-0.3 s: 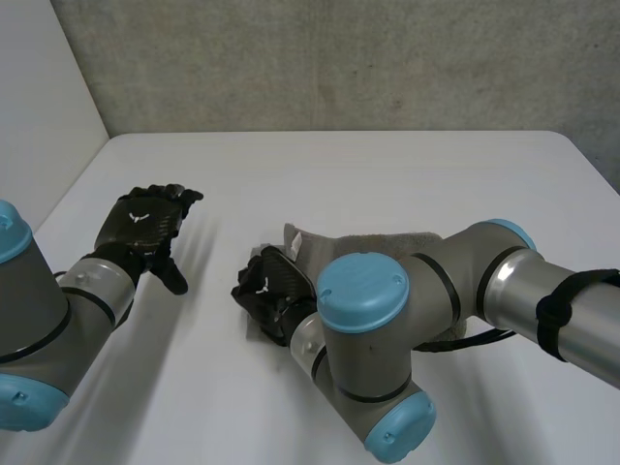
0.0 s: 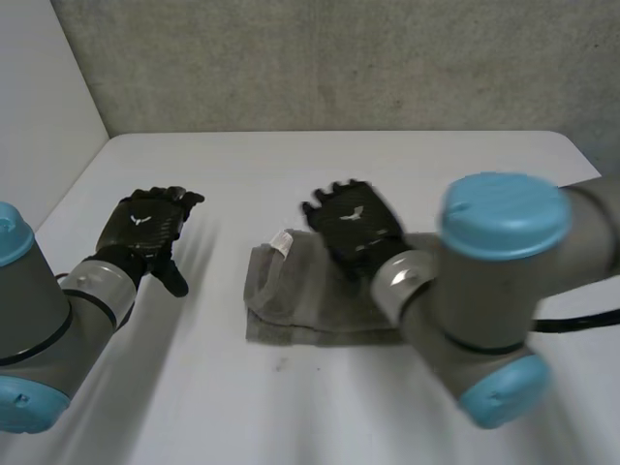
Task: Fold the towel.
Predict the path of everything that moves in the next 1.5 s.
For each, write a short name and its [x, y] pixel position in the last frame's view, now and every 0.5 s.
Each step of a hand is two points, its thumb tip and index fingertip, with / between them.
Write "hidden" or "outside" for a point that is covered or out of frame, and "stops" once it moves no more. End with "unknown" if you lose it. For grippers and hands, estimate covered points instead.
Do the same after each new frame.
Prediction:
gray towel: [355, 288] [364, 290] [335, 291] [327, 292]
left hand: [182, 292]/[201, 199] [191, 299]/[212, 205] [189, 295]/[209, 200] [242, 265]/[263, 166]
right hand: [349, 275]/[305, 207] [441, 283]/[422, 238] [301, 324]/[276, 300] [371, 290]/[344, 218]

